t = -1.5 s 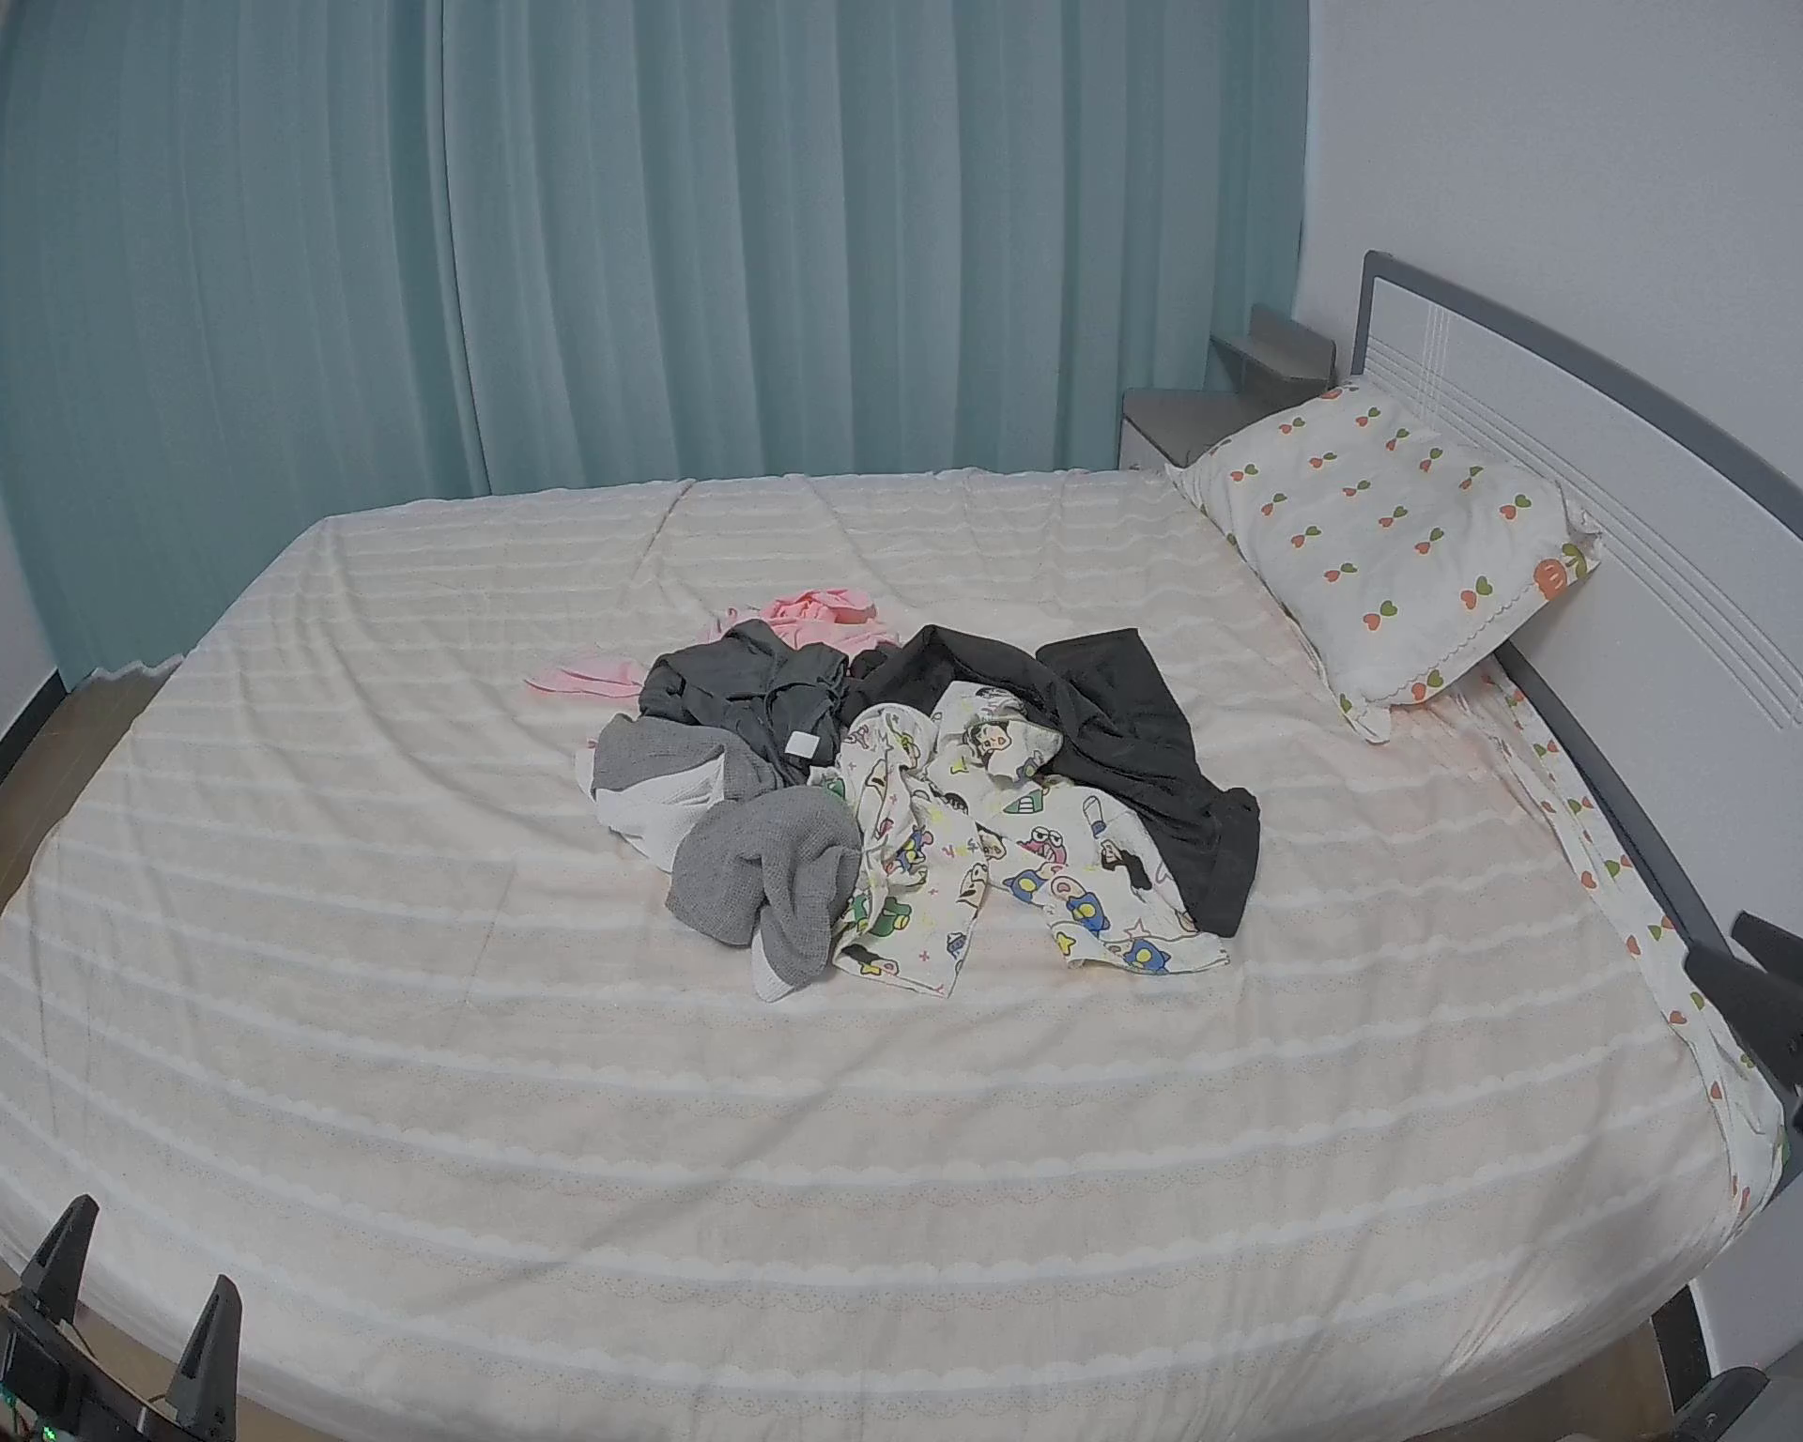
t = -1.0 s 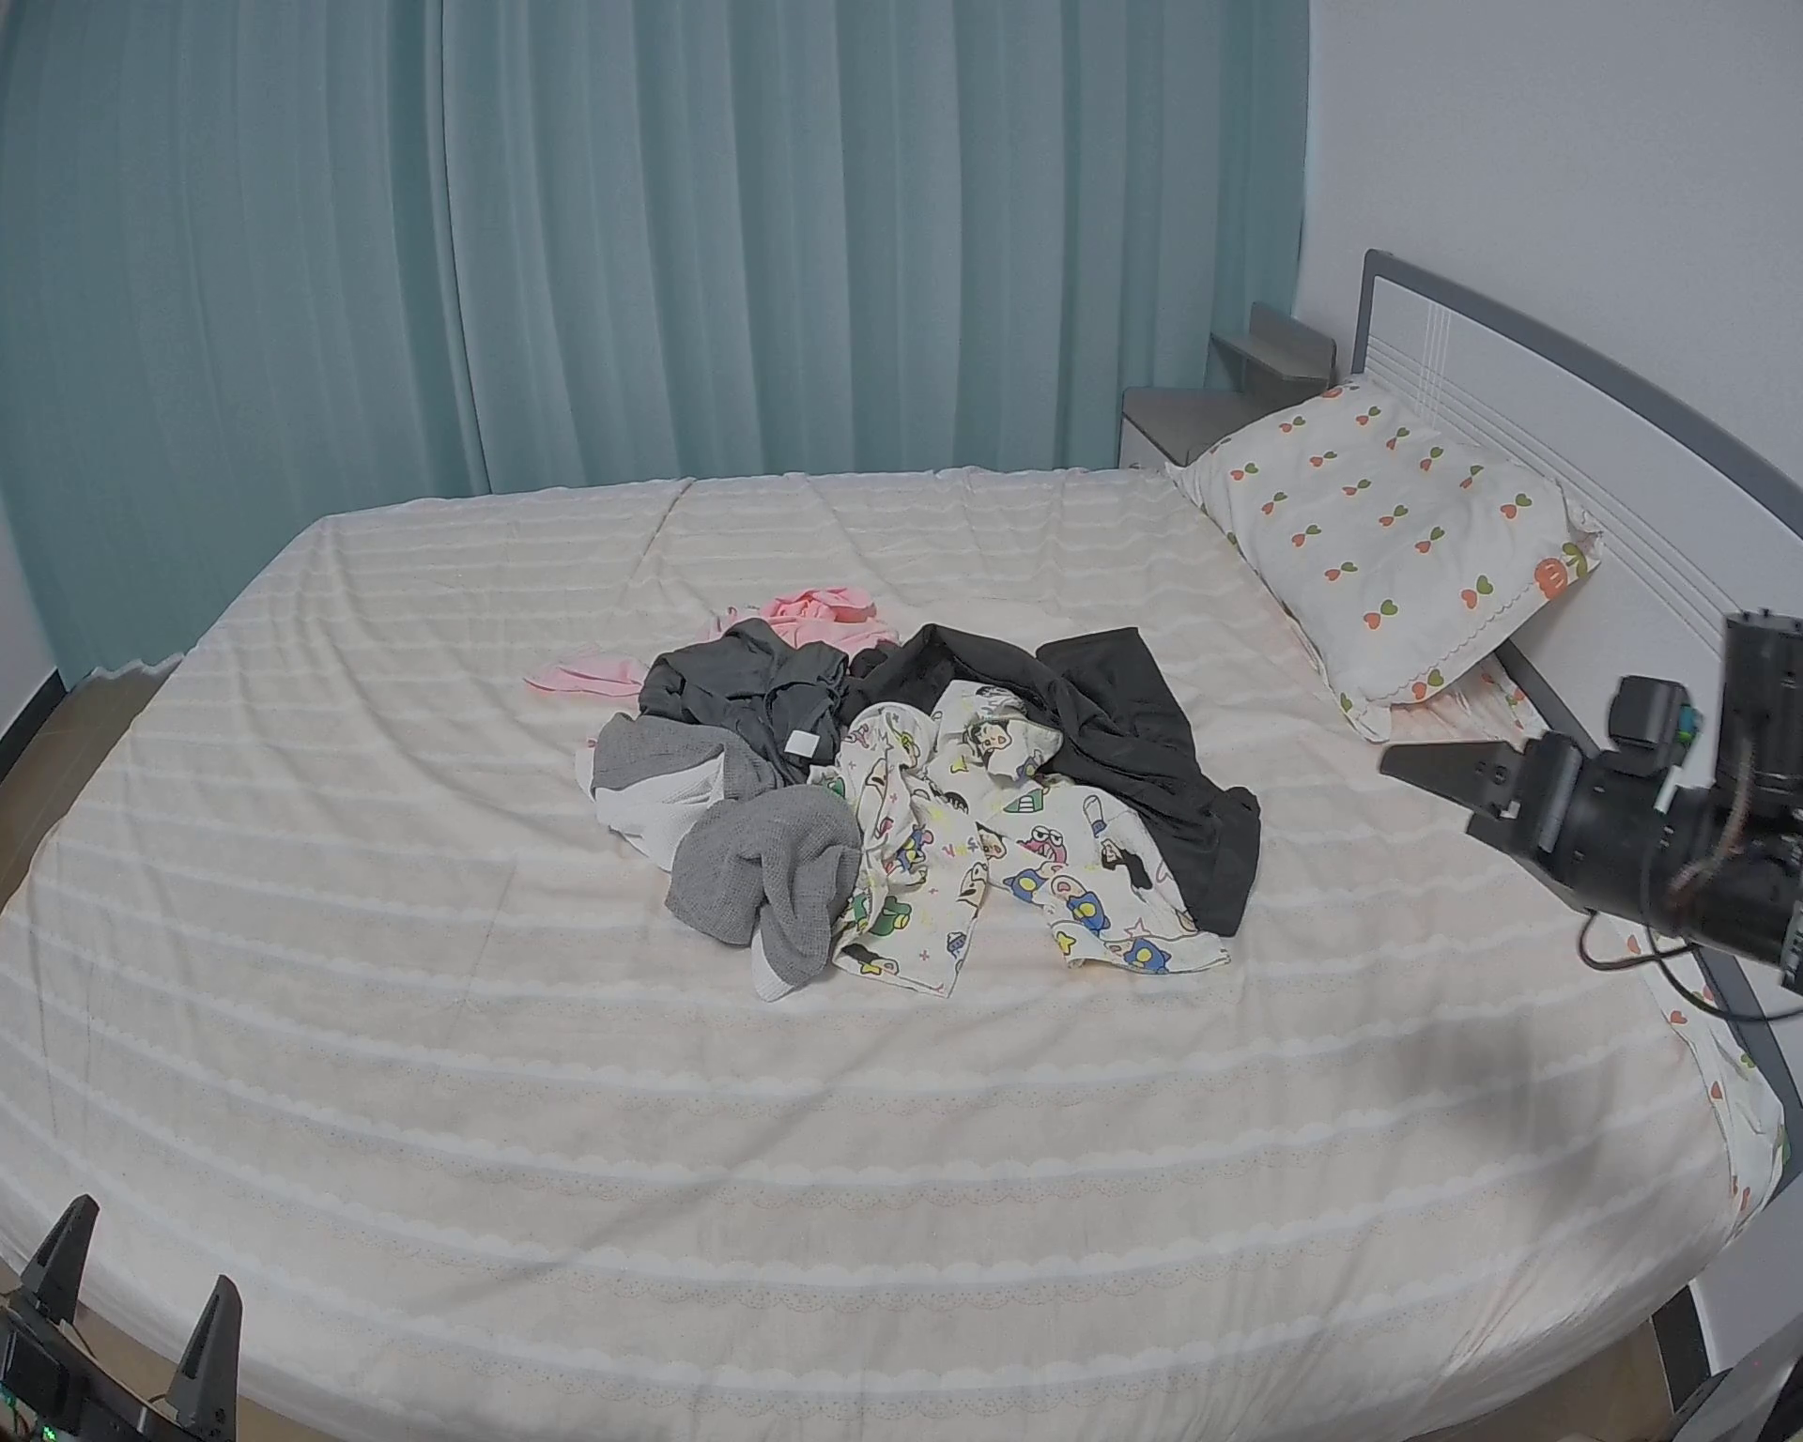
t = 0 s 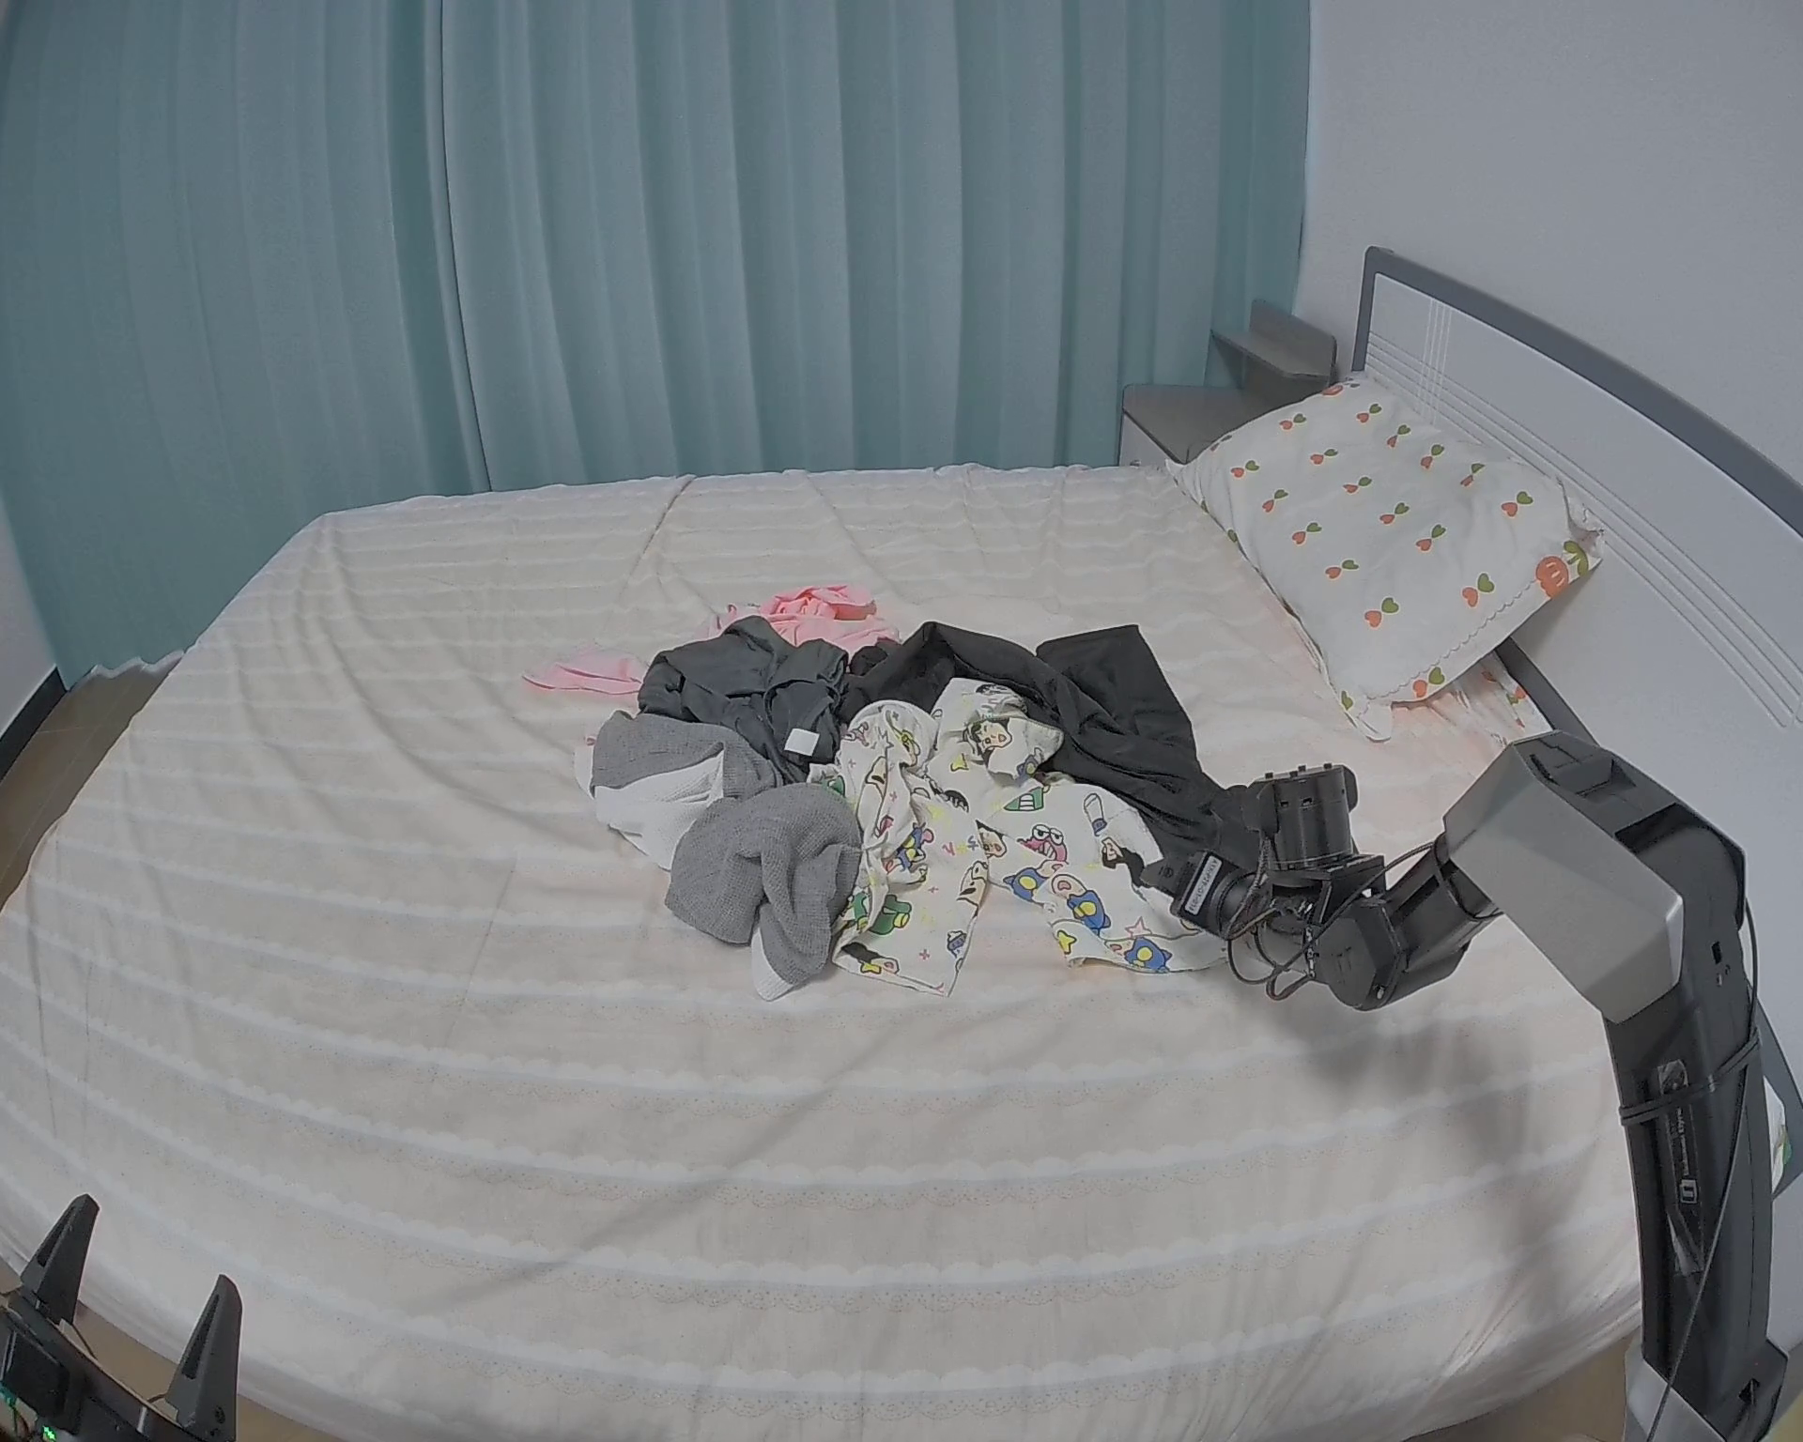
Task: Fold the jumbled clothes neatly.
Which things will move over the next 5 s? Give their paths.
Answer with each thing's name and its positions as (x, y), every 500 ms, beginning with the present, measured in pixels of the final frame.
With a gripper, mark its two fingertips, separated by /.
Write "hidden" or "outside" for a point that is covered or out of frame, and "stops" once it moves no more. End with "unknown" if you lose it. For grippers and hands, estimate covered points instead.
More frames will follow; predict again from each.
robot's left gripper: (96, 1204)/(226, 1280) (96, 1204)/(226, 1280) (96, 1204)/(226, 1280) (96, 1204)/(226, 1280) (96, 1204)/(226, 1280) (96, 1203)/(226, 1280) (96, 1203)/(226, 1280) (98, 1200)/(232, 1284) (121, 1040)/(230, 1152) (455, 998)/(580, 1080) (736, 1042)/(869, 1089)
robot's right gripper: (1156, 876)/(1247, 923) (1129, 894)/(1224, 929) (1118, 921)/(1218, 940) (1127, 933)/(1153, 937) (1158, 950)/(1164, 950) (1187, 947)/(1193, 948) (1232, 889)/(1238, 891) (1204, 749)/(1211, 750) (1155, 623)/(1163, 625) (1052, 464)/(1060, 469) (966, 319)/(974, 328)

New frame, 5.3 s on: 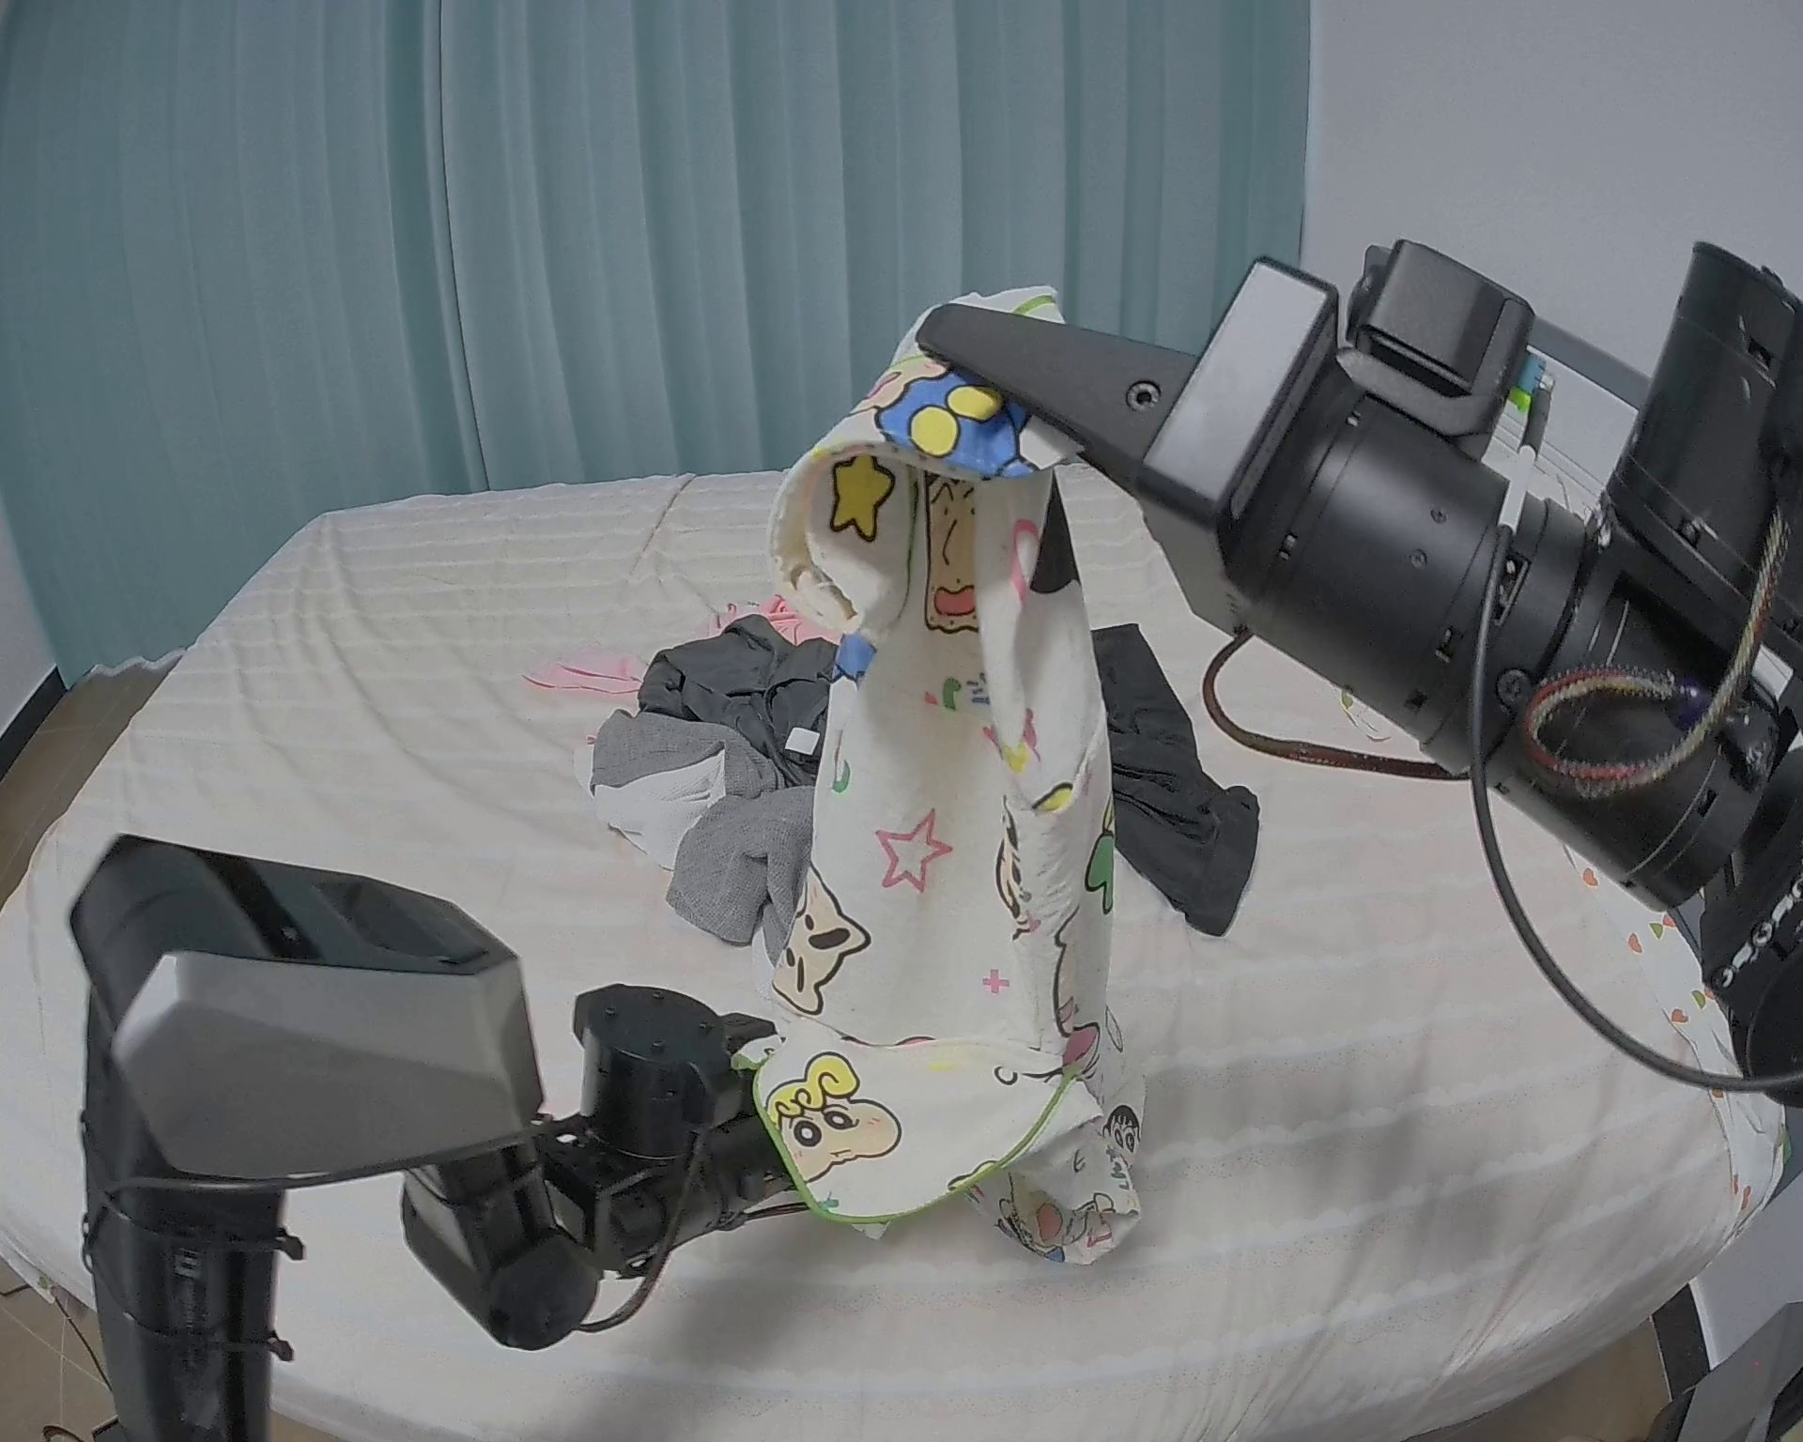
white cartoon-print pajama shirt: (958, 808) (1004, 862) (1054, 939) (1067, 1009) (1064, 1047) (1060, 1063) (1047, 1076) (1040, 1085) (1042, 1070) (1045, 1042) (1019, 810)
robot's left gripper: (817, 1066)/(947, 1094) (868, 1135)/(884, 1138) (778, 1150)/(784, 1150) (755, 1177)/(780, 1181) (757, 1194)/(863, 1213) (781, 1241)/(788, 1243) (735, 1205)/(762, 1210) (700, 1222)/(824, 1245) (748, 1224)/(754, 1225) (641, 929)/(648, 928) (557, 626)/(563, 623)
robot's right gripper: (931, 323)/(939, 334) (1049, 412)/(1055, 421) (1208, 524)/(1214, 530) (1277, 640)/(1282, 645) (1262, 705)/(1267, 709) (1271, 732)/(1277, 736) (1276, 758)/(1281, 762) (1280, 796)/(1285, 800) (1295, 776)/(1300, 780) (1337, 670)/(1342, 674) (1385, 339)/(1389, 346)

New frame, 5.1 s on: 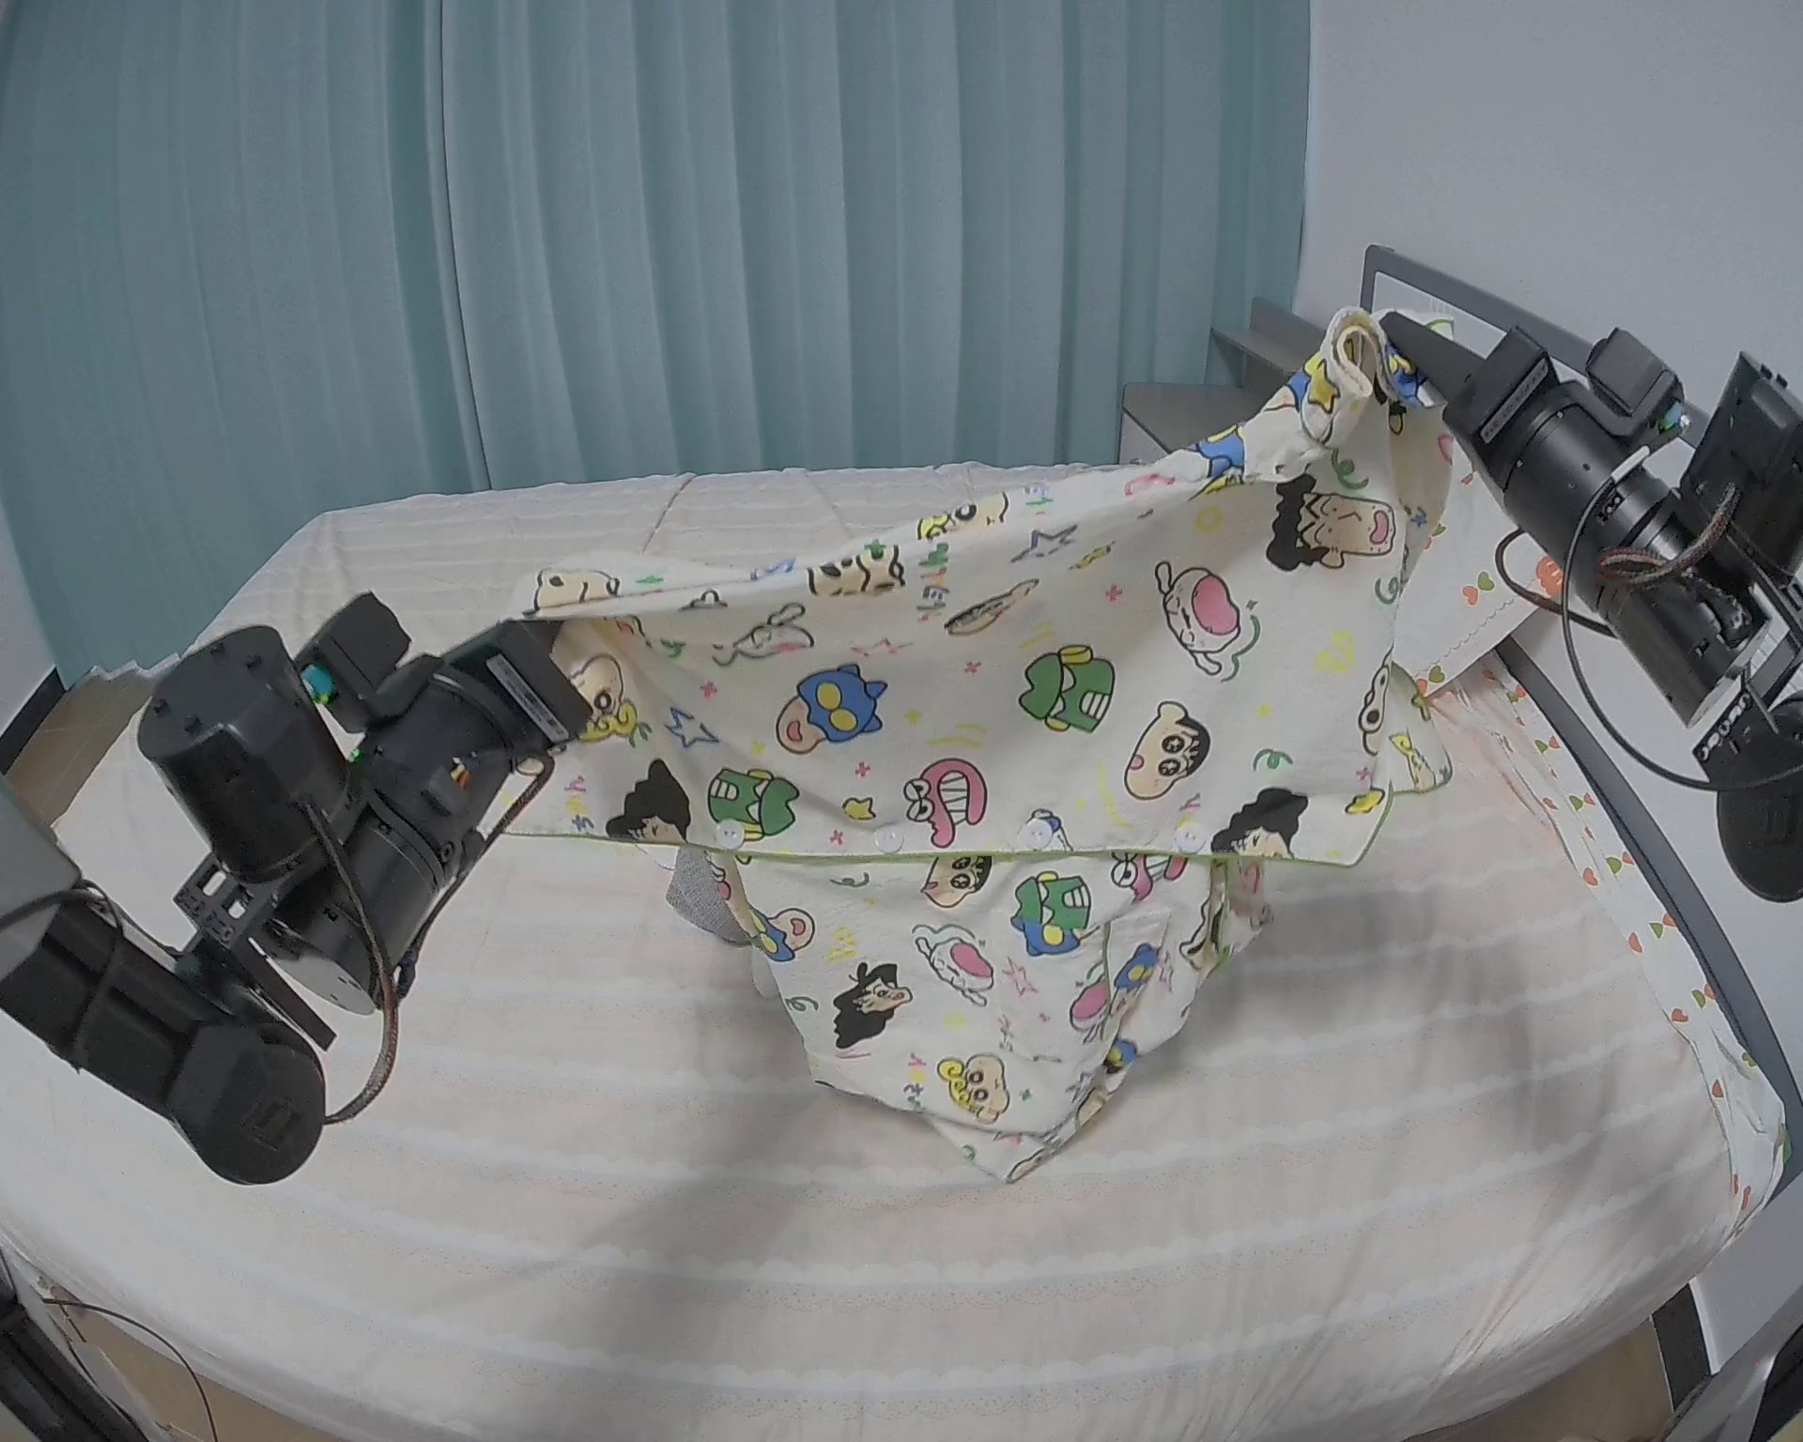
white cartoon-print pajama shirt: (1014, 763) (995, 831) (976, 899) (972, 927) (978, 923) (975, 927) (966, 938) (964, 938) (955, 927) (952, 923) (949, 904)
robot's left gripper: (541, 571)/(547, 567) (509, 621)/(516, 617) (507, 733)/(513, 730) (520, 758)/(526, 754) (507, 749)/(512, 746) (485, 741)/(491, 738) (482, 739)/(487, 735) (481, 738)/(487, 734) (455, 699)/(460, 695) stops
robot's right gripper: (1400, 311)/(1405, 318) (1418, 454)/(1422, 460) (1362, 562)/(1366, 567) (1322, 638)/(1326, 641) (1332, 620)/(1336, 623) (1324, 621)/(1328, 624) (1310, 636)/(1314, 639) (1301, 633)/(1306, 636) (1302, 625)/(1307, 628) (1307, 613)/(1311, 616) (1322, 560)/(1327, 563)

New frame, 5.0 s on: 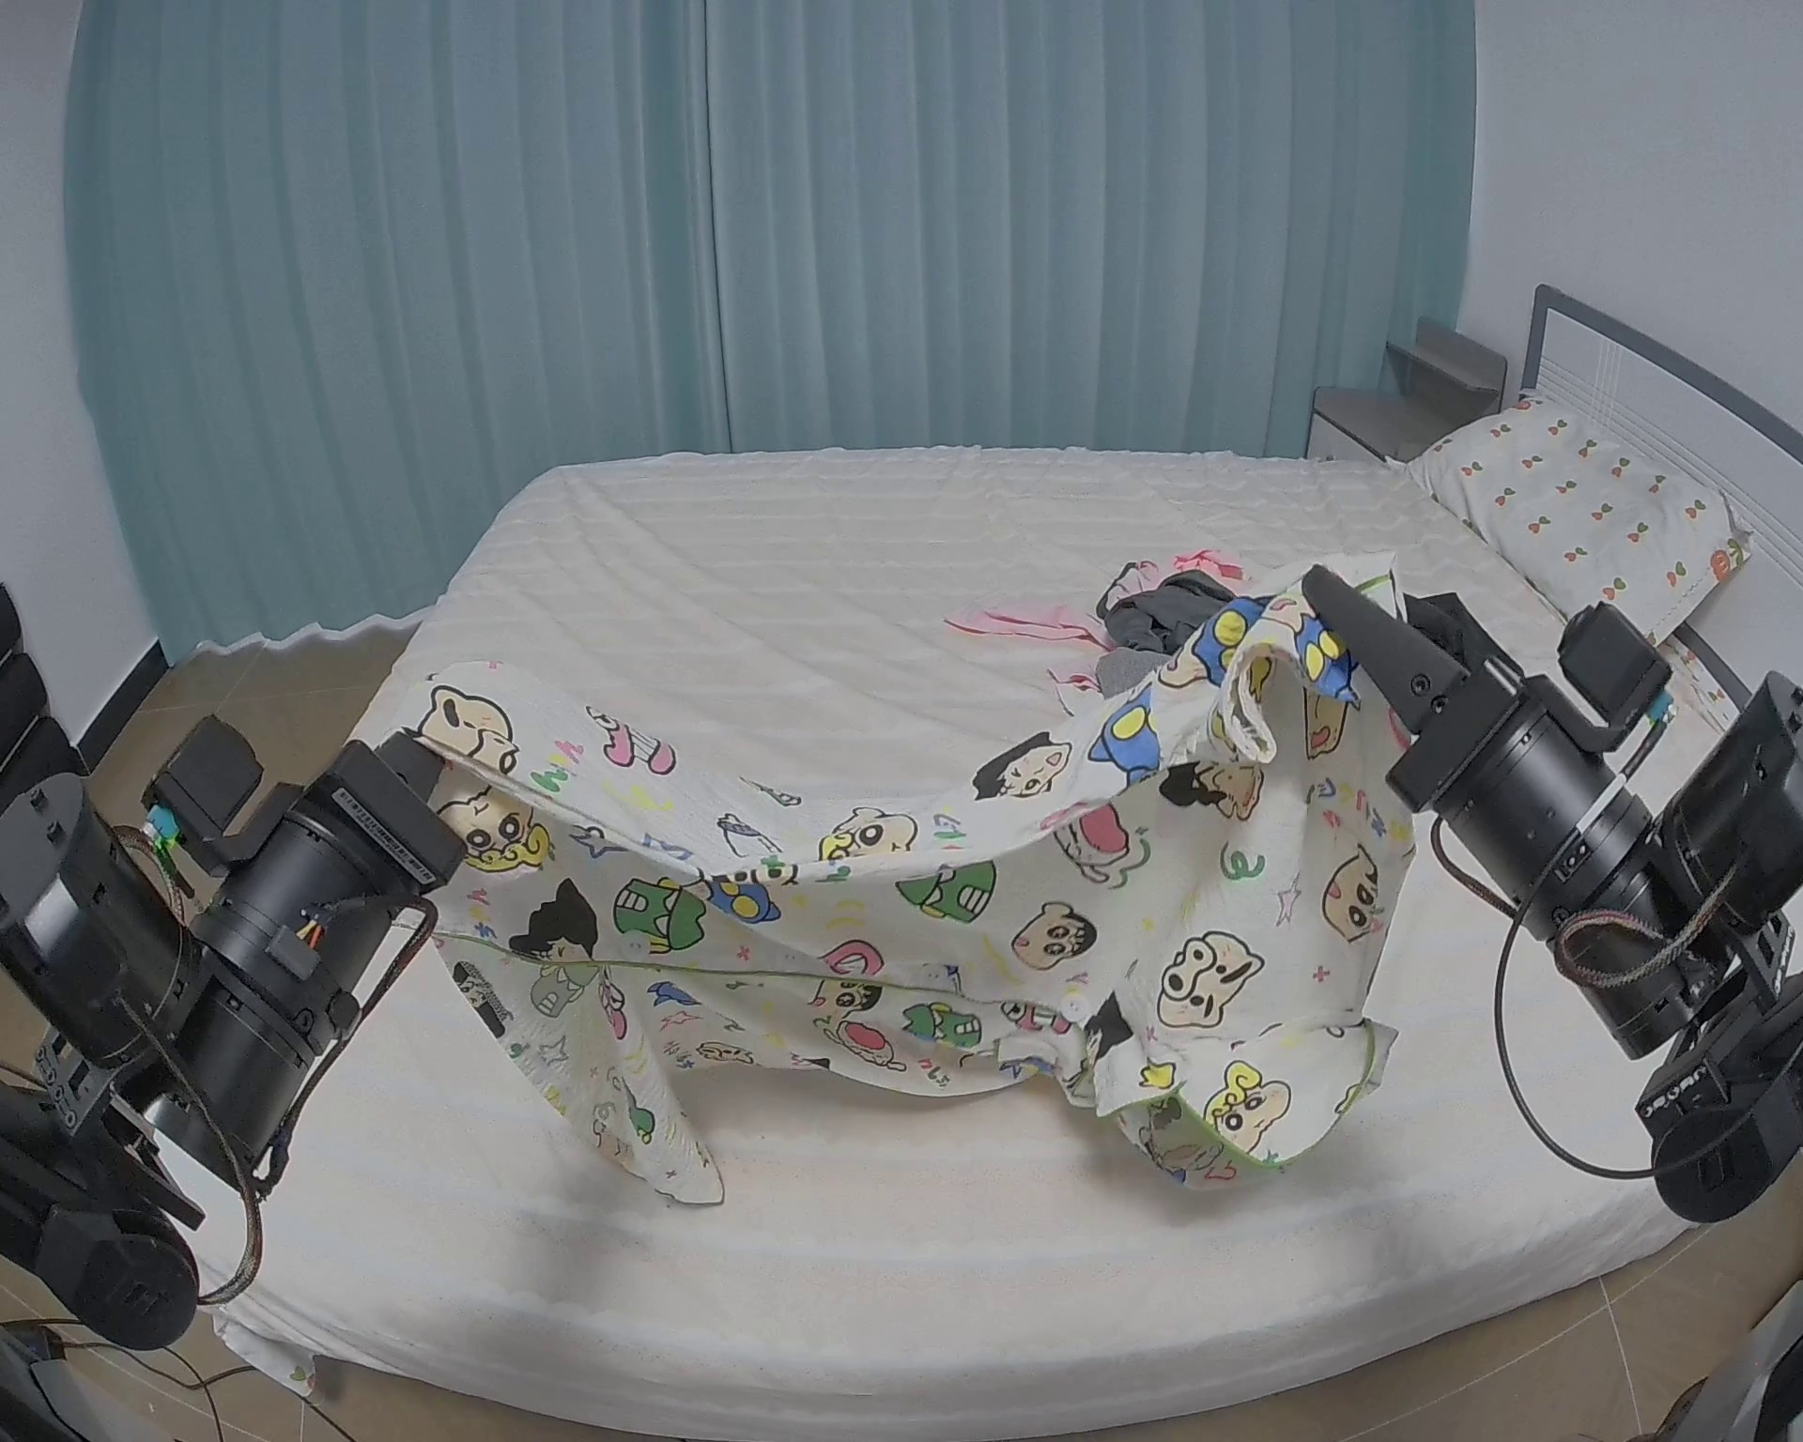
white cartoon-print pajama shirt: (949, 904) (971, 893) (996, 906) (1011, 952) (993, 986) (975, 994) (953, 1009) (943, 1051) (939, 1084) (933, 1102) (927, 1113)
robot's left gripper: (456, 696)/(461, 692) (432, 686)/(438, 684) (373, 644)/(379, 641) (353, 740)/(358, 738) (455, 826)/(461, 825) (549, 752)/(556, 751) (606, 767)/(613, 765) (633, 786)/(638, 784) (586, 836)/(656, 818) (516, 826)/(615, 789) (454, 829)/(547, 785)
robot's right gripper: (1322, 560)/(1327, 563) (1396, 477)/(1400, 480) (1553, 380)/(1553, 385) (1573, 403)/(1573, 407) (1451, 529)/(1455, 532) (1370, 547)/(1376, 549) (1269, 563)/(1275, 565) (1190, 648)/(1196, 650) (1108, 686)/(1184, 719) (1119, 829)/(1200, 887) (1203, 805)/(1276, 873)

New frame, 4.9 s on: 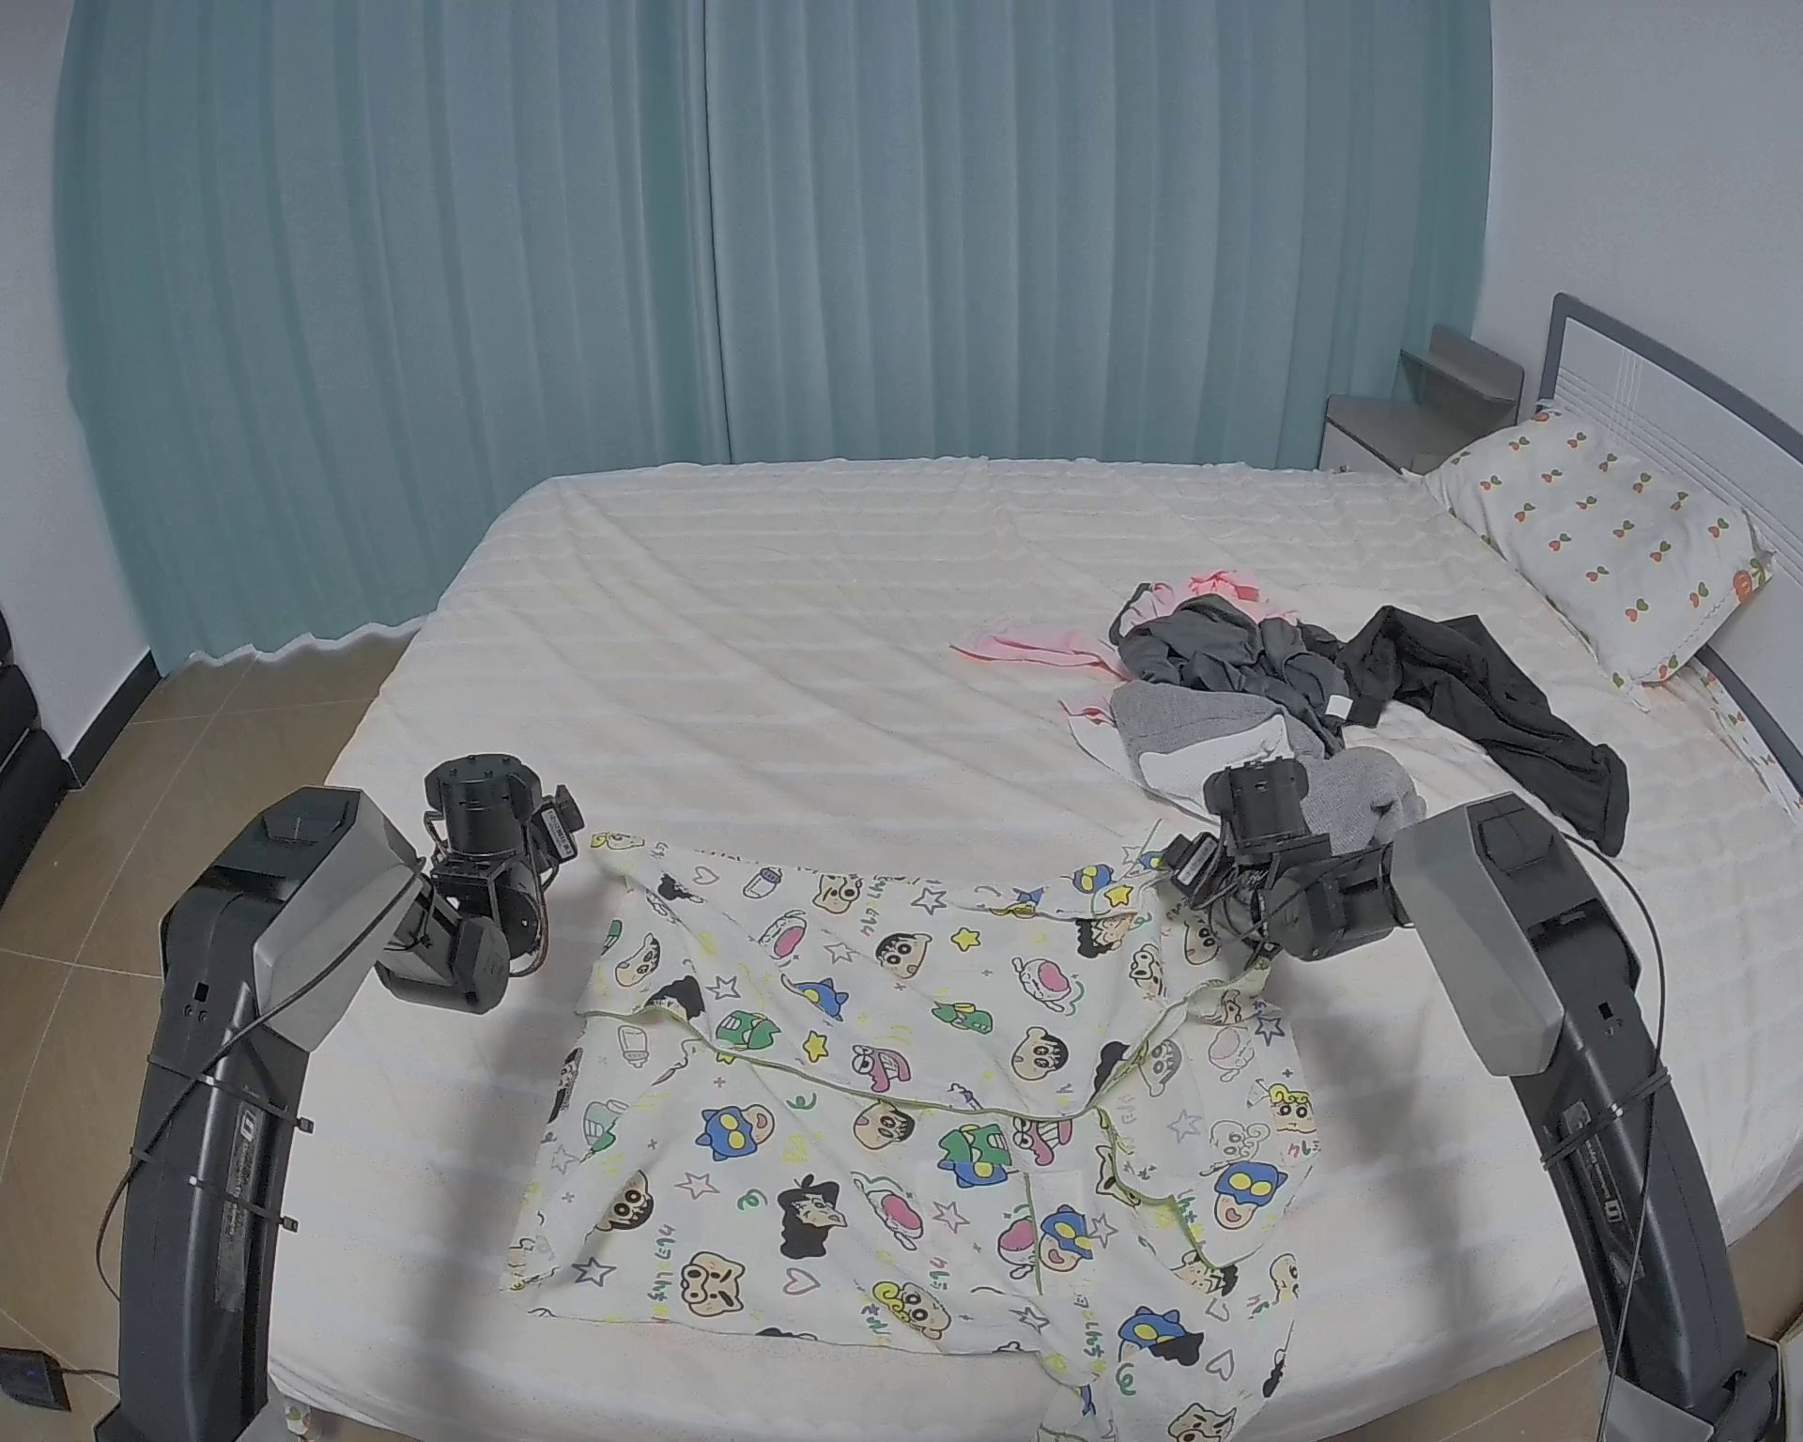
robot's left gripper: (460, 837)/(554, 795) (447, 810)/(542, 758) (463, 890)/(558, 838) (487, 1073)/(552, 990) (492, 1106)/(552, 1019) (493, 1110)/(553, 1023) (496, 1118)/(557, 1032) (501, 1125)/(563, 1039) (514, 1139)/(578, 1056) stops
robot's right gripper: (1191, 846)/(1266, 911) (1211, 664)/(1289, 733) (1233, 831)/(1317, 875) (1235, 953)/(1299, 991) (1157, 955)/(1214, 1004) (1137, 880)/(1196, 930) (1132, 908)/(1197, 964) (1218, 947)/(1294, 992) (1227, 1023)/(1308, 1051) (1211, 1038)/(1290, 1061) (1268, 1044)/(1271, 1045)

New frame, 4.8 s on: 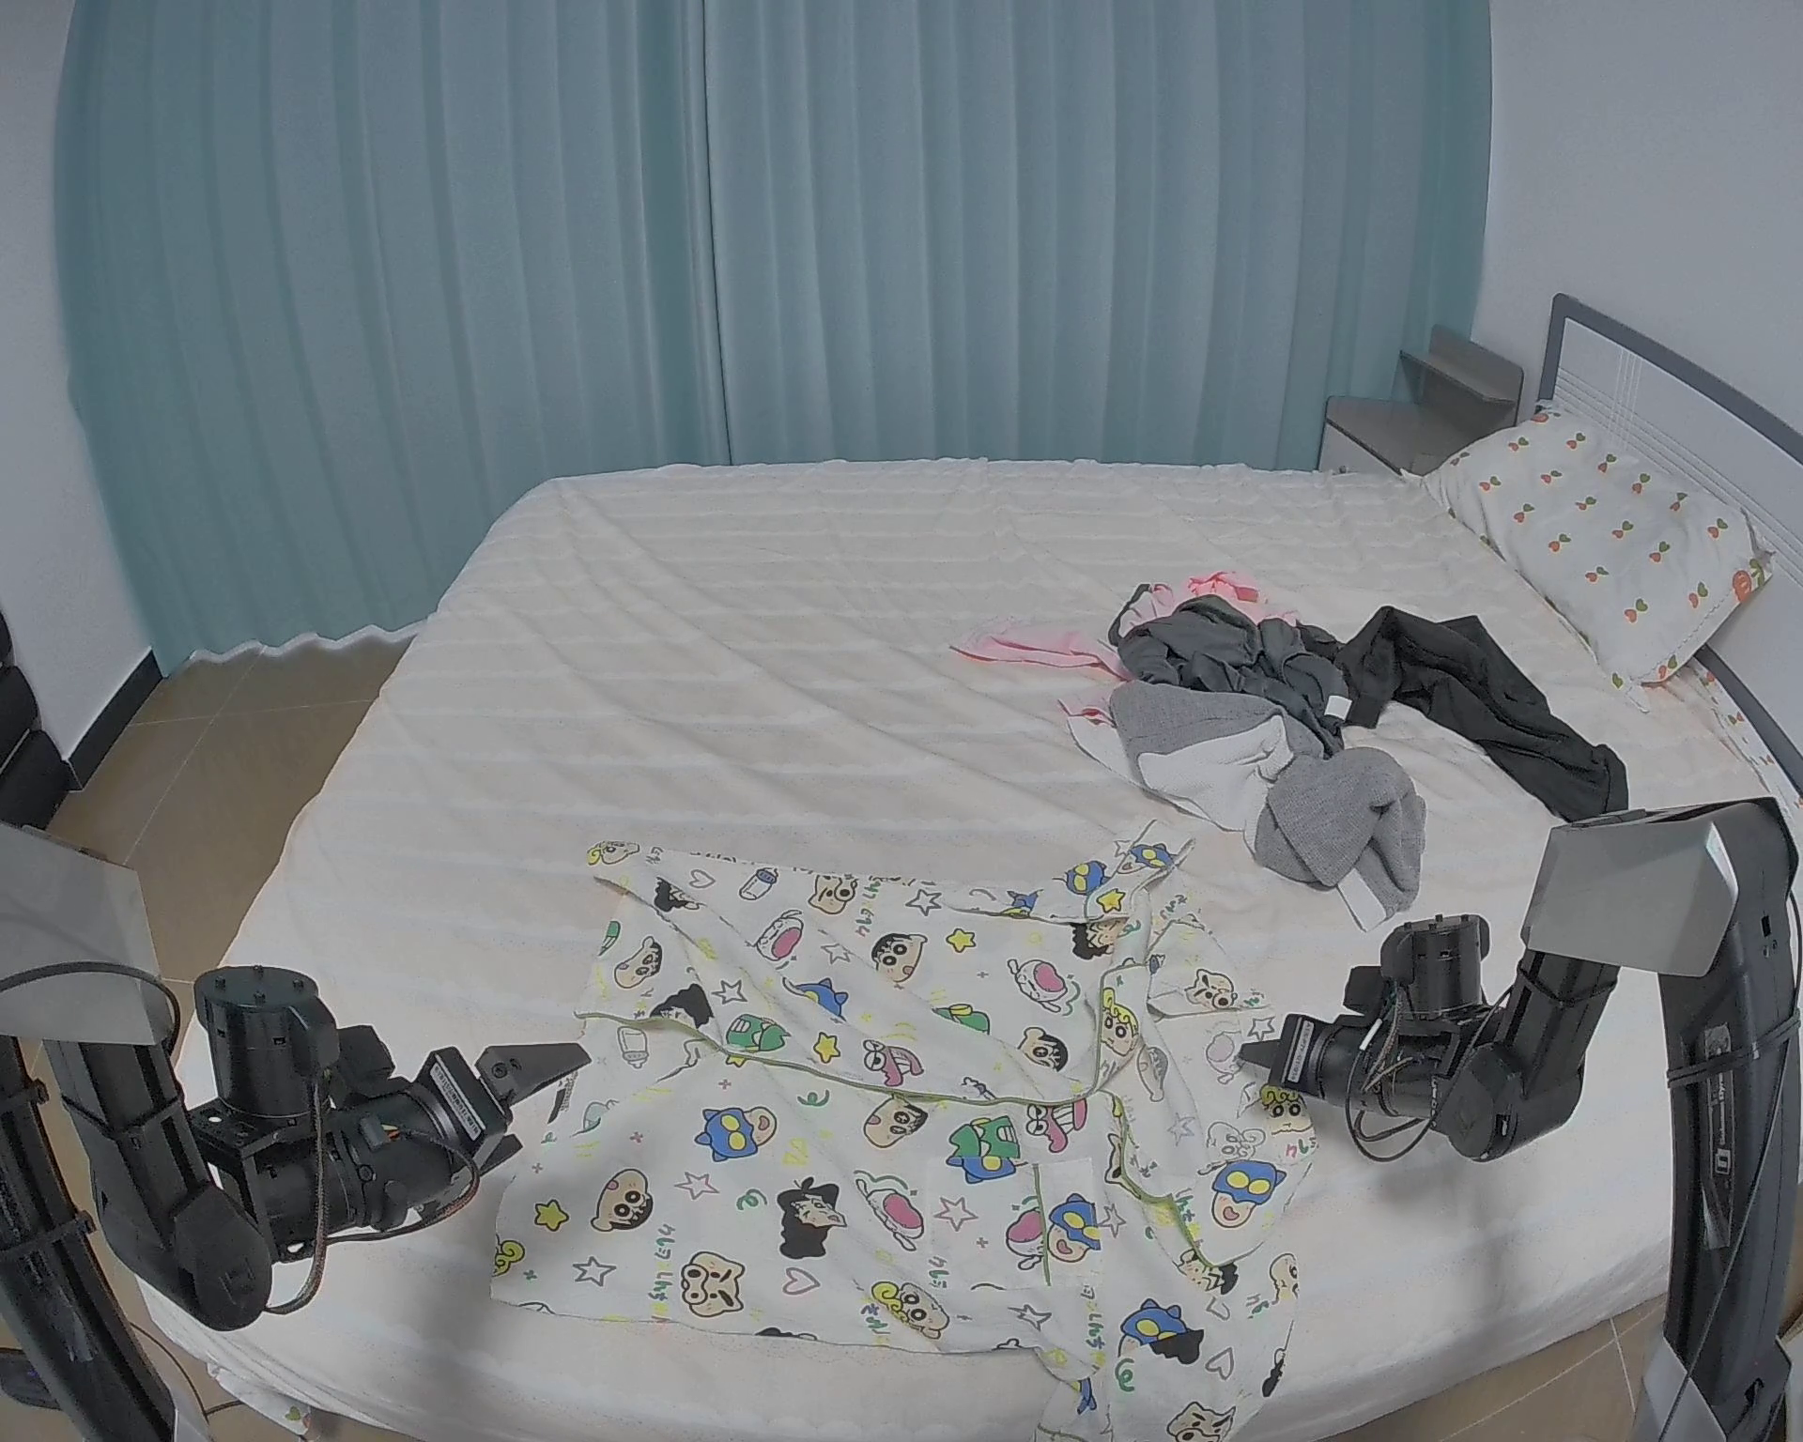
white cartoon-print pajama shirt: (924, 1113) (937, 1111) (950, 1110) (969, 1113) stops
robot's left gripper: (516, 1141)/(580, 1059) (515, 1143)/(581, 1061) (514, 1143)/(580, 1062) (519, 1148)/(587, 1069) (521, 1151)/(589, 1071) (544, 1035)/(616, 958) (589, 998)/(680, 948) (589, 1024)/(682, 985) (622, 1016)/(641, 1008) (608, 1023)/(613, 1022) (571, 1044)/(576, 1042)
robot's right gripper: (1252, 1049)/(1260, 1052) (1309, 1017)/(1312, 1018) (1356, 994)/(1359, 996) (1384, 976)/(1387, 977) (1397, 963)/(1403, 965) (1350, 927)/(1429, 965) (1259, 926)/(1346, 959) (1237, 939)/(1327, 968) stops

